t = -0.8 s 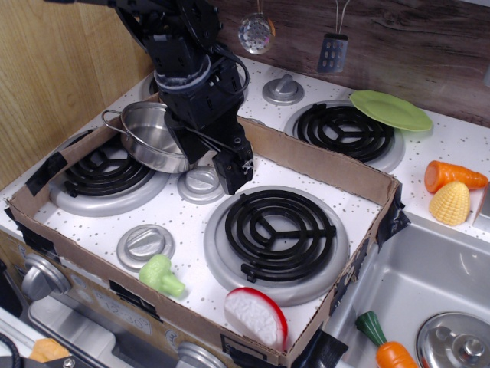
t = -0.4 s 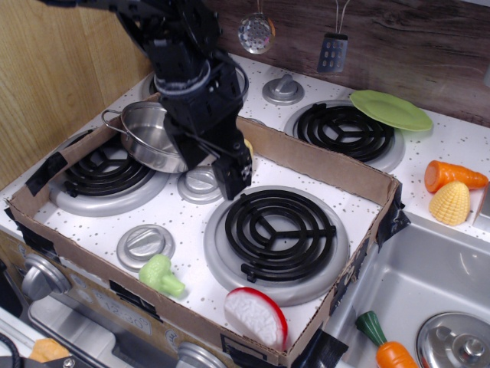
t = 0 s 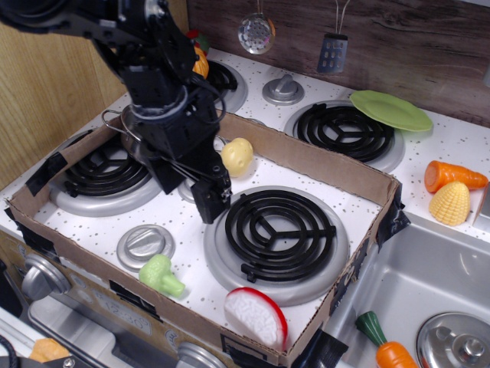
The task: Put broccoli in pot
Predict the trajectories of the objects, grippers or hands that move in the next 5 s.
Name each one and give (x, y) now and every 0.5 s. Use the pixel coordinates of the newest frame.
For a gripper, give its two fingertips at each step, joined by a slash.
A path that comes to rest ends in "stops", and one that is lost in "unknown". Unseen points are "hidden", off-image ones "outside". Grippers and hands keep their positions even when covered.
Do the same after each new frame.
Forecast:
green toy broccoli: (161, 276) (161, 276) (161, 276) (161, 276) (166, 279) (166, 280) (173, 248) (189, 199) (205, 150) (157, 119) (163, 128)
black robot gripper: (168, 192)/(208, 222) (146, 214)/(193, 247) (144, 234)/(193, 265) (148, 253)/(198, 280) (153, 263)/(197, 286) (158, 266)/(187, 283) (168, 233)/(194, 250) (186, 186)/(211, 203) (204, 139)/(227, 155) (159, 109)/(180, 126) (150, 105)/(173, 127)

